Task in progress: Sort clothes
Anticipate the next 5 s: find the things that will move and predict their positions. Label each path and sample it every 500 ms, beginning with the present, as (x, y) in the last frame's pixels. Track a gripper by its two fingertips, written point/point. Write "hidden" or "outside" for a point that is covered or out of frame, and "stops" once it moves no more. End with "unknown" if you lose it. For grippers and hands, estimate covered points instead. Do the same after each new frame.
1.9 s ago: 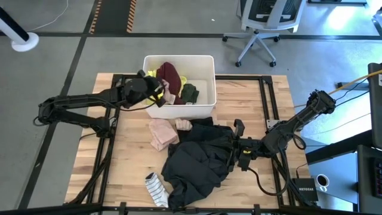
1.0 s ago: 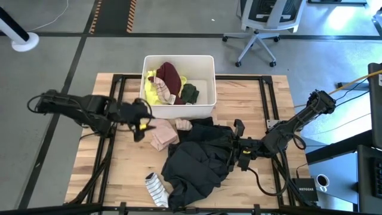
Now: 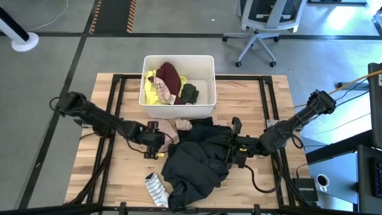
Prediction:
pink cloth: (162, 134) (164, 133) (165, 133) (169, 125) (173, 106) (170, 87) (171, 82) (182, 95) (190, 99) stops
robot's left gripper: (160, 137)/(159, 146) (162, 140)/(162, 146) (161, 139)/(161, 140) (166, 127)/(166, 128) (167, 98)/(167, 99) (161, 83)/(162, 84) (161, 79)/(163, 82) (159, 83)/(164, 90) (158, 106)/(160, 115) (153, 140)/(152, 149) (149, 160)/(148, 169)

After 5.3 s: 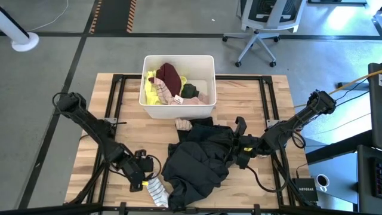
white sock with dark stripes: (157, 191) (157, 191) (157, 191) (157, 190) (162, 159) (166, 127) (169, 103) (168, 95) stops
robot's left gripper: (149, 171)/(148, 179) (150, 169)/(150, 177) (149, 170)/(149, 175) (154, 172)/(154, 172) (164, 147)/(164, 147) (163, 115)/(163, 115) (163, 88)/(163, 88) (160, 82)/(161, 82) (159, 81)/(160, 82) (155, 81)/(159, 88) (156, 89)/(159, 98)

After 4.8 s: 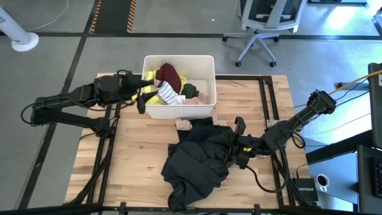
robot's left gripper: (154, 83)/(158, 91) (160, 102)/(161, 112) (162, 111)/(163, 121) (163, 112)/(163, 122) (163, 113)/(163, 123) stops
robot's right gripper: (208, 140)/(208, 139) (208, 140)/(208, 139) (207, 141)/(208, 139) (206, 140)/(207, 138) (202, 139)/(202, 137) (196, 149)/(196, 147) (192, 148)/(191, 140) (205, 165)/(201, 157) (213, 169)/(210, 164) (204, 178)/(200, 173) (200, 172)/(193, 164)

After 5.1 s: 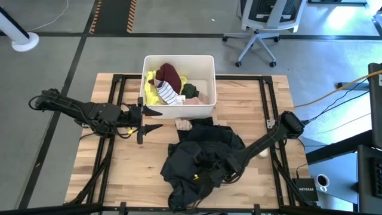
dark grey garment: (193, 172) (191, 171) (188, 163) (190, 128) (198, 88) (194, 59) (188, 70) (184, 91) (184, 89) stops
robot's right gripper: (199, 171)/(193, 164) (193, 161)/(192, 159) (194, 136)/(193, 136) (201, 94)/(202, 93) (212, 47)/(212, 46) (209, 14)/(210, 13) (185, 37)/(185, 36) (200, 65)/(201, 61) (195, 97)/(193, 86) (202, 152)/(195, 145) (199, 172)/(194, 165)

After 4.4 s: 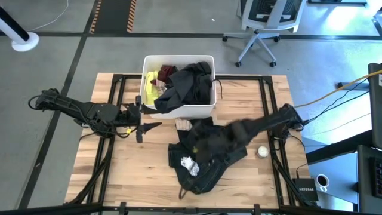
crumpled white sock: (190, 166) (189, 165) (188, 164) (188, 163) (187, 161) (186, 148) (189, 109) (193, 92) (196, 97) stops
robot's right gripper: (201, 149)/(195, 141) (200, 170)/(194, 164) (194, 168)/(190, 160) (195, 165)/(191, 158) (194, 160)/(194, 160) (191, 150)/(191, 150) (198, 102)/(198, 102) (201, 79)/(202, 78) (201, 80)/(202, 75) (191, 117)/(190, 108) (184, 131)/(182, 123)

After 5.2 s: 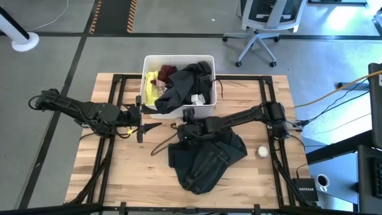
pale pink striped sock: (183, 124) (183, 124) (182, 125) (180, 125) (180, 126) (183, 124) (184, 126) (183, 130) (182, 133) stops
robot's left gripper: (161, 113)/(162, 123) (161, 113)/(162, 123) (161, 113)/(162, 123) (161, 113)/(162, 123) (161, 112)/(162, 122) (163, 120)/(161, 131) (173, 131)/(171, 142) (177, 132)/(175, 142) (175, 132)/(173, 139) (178, 133)/(177, 138) (171, 131)/(171, 137)
robot's right gripper: (185, 126)/(183, 119) (185, 128)/(183, 121) (186, 128)/(185, 125) (183, 128)/(183, 128) (183, 129)/(183, 129) (186, 128)/(186, 127) (188, 131)/(188, 131) (186, 134)/(186, 134) (185, 137)/(185, 137) (182, 141)/(182, 141) (188, 133)/(188, 133)

